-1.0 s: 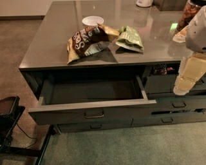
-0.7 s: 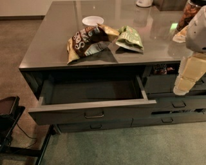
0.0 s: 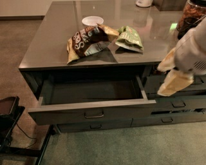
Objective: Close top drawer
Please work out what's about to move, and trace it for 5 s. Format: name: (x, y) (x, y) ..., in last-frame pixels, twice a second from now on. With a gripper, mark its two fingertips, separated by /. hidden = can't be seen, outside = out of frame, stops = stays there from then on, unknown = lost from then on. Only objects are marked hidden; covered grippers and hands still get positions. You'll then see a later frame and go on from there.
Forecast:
gray drawer with metal handle: (92, 98) (92, 98) (92, 98) (92, 98) (92, 98) (92, 98) (92, 98) (92, 97) (92, 96) (92, 91) (92, 83)
robot gripper with yellow fingers: (158, 69)/(160, 93) (144, 96)/(144, 102) (137, 108)/(137, 111) (137, 111)/(137, 115) (136, 116)/(135, 120) (132, 118)/(132, 121) (129, 121)/(128, 123) (126, 116)/(126, 118) (123, 111)/(123, 113) (122, 103)/(122, 105) (119, 94)/(118, 97)

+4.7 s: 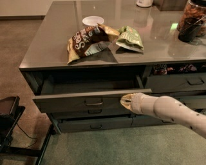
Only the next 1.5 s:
gray drawer with metal handle: (92, 88) (92, 81) (91, 79) (91, 79)
robot gripper with yellow fingers: (122, 100)/(121, 102) (117, 92)/(117, 94) (116, 89)/(116, 92) (118, 94)/(117, 97)

